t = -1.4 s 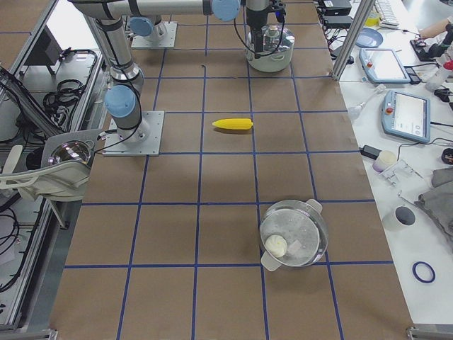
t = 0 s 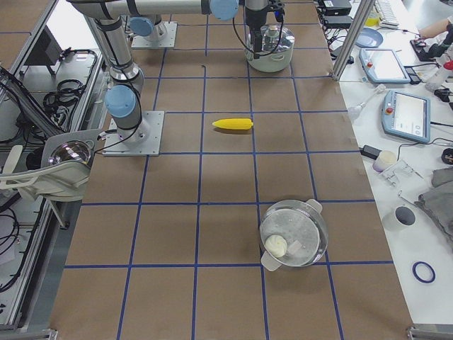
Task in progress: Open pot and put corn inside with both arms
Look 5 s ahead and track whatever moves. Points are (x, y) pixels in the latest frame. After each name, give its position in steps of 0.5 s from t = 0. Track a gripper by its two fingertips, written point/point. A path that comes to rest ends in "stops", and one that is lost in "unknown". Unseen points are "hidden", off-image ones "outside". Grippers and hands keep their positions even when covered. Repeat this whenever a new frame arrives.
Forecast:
yellow corn cob: (233, 124) (233, 124) (233, 124) (233, 124) (233, 124) (241, 116) (251, 106) (262, 95) (269, 63) (276, 30) (267, 25)
glass pot lid: (271, 37) (271, 37) (271, 37) (271, 37) (271, 37) (274, 35) (277, 33) (280, 31) hidden hidden (253, 12)
left gripper: (257, 57)/(257, 52) (250, 82)/(250, 77) (244, 107)/(244, 102) (239, 123)/(239, 117) (236, 129)/(236, 122) (244, 122)/(244, 114) (255, 111)/(255, 104) (265, 100)/(265, 94) (272, 68)/(272, 62) (279, 35)/(279, 30) (271, 30)/(271, 25)
right gripper: outside outside outside outside (279, 33)/(279, 28) (279, 31)/(279, 27) (280, 29)/(280, 25) (281, 26)/(281, 23) outside outside (253, 9)/(253, 6)

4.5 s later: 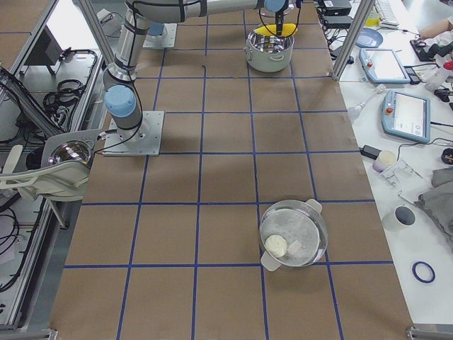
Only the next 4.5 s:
yellow corn cob: (276, 30) (267, 25) (268, 34) (270, 45) stops
glass pot lid: hidden (253, 12) (251, 17) (249, 23) stops
left gripper: (279, 35)/(279, 30) (271, 30)/(271, 25) (270, 33)/(270, 28) (271, 38)/(271, 33) (274, 38)/(274, 33) (277, 38)/(277, 32) (273, 41)/(273, 35) (258, 50)/(258, 44) (253, 52)/(253, 46) (253, 51)/(253, 45)
right gripper: outside (253, 9)/(253, 6) (251, 14)/(251, 11) (249, 20)/(249, 16) outside outside outside outside outside outside

